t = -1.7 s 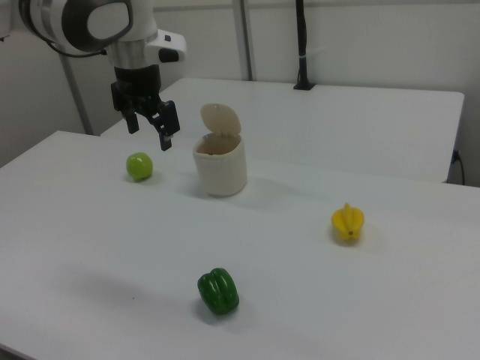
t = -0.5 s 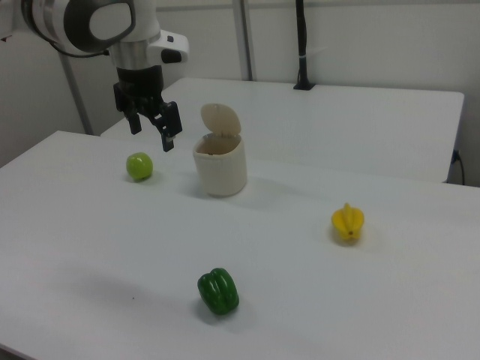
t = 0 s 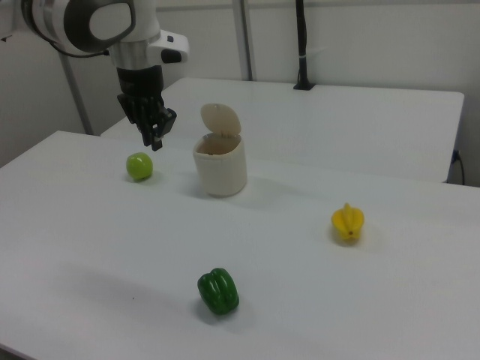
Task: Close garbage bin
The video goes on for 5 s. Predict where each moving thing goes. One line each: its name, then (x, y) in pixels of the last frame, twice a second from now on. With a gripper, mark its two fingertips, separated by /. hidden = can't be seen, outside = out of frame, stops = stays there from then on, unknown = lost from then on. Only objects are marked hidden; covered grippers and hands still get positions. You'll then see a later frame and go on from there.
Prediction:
gripper: (160, 148)/(150, 143) (156, 145)/(156, 145) (180, 118)/(179, 118) (209, 95)/(208, 95) (214, 78)/(214, 78) (213, 77)/(213, 77) (214, 74)/(214, 74) (222, 82)/(221, 82) (223, 87)/(223, 87) (223, 98)/(223, 98) (219, 120)/(219, 119)

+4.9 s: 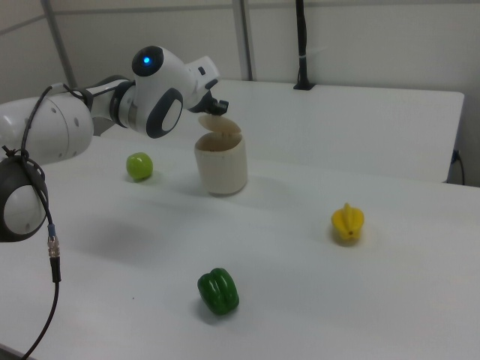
small cream garbage bin with lid: (221, 157) (221, 161) (221, 166) stops
gripper: (220, 115)/(220, 115) (217, 135)/(217, 135) (217, 141)/(217, 141) (216, 145)/(215, 145) (214, 145)/(214, 145) (213, 152)/(213, 152) (213, 154)/(212, 154) (213, 155)/(212, 154) (212, 148)/(212, 148) (196, 159)/(194, 159) (184, 159)/(166, 153)

